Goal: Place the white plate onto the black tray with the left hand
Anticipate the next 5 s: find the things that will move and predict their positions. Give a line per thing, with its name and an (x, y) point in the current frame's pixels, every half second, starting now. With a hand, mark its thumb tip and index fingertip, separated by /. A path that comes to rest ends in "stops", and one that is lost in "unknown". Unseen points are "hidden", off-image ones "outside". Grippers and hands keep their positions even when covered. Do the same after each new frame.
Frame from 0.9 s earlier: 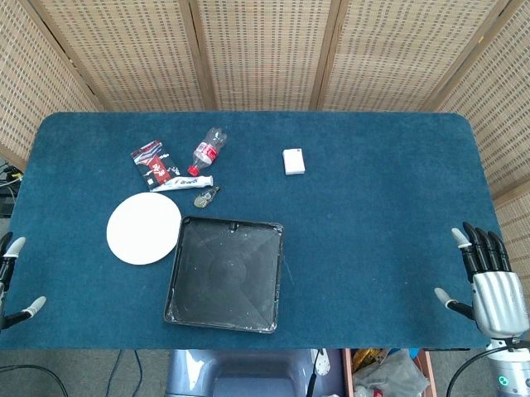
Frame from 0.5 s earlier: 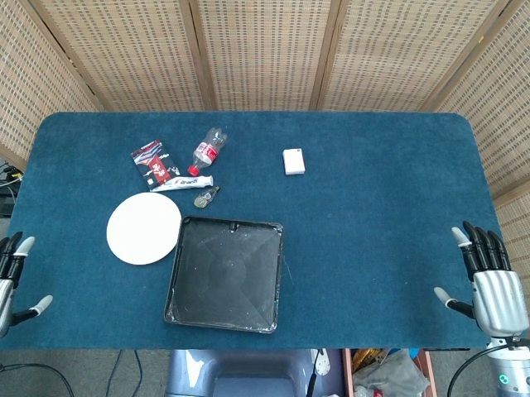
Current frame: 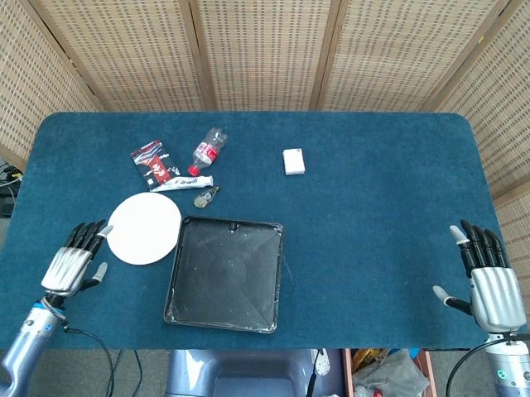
white round plate: (144, 228) (144, 228) (144, 228) (143, 227) (143, 226) (143, 224) (136, 221) (178, 233) (232, 250) (243, 255) (232, 264)
left robot hand: (105, 264)/(111, 227) (119, 265)/(126, 228) (128, 265)/(135, 230) (134, 265)/(141, 231) (133, 261)/(139, 230) (131, 252)/(134, 243) (121, 231)/(126, 226) (156, 245)/(163, 239) (212, 256)/(219, 252) (222, 265)/(231, 253) (195, 283)/(211, 233)

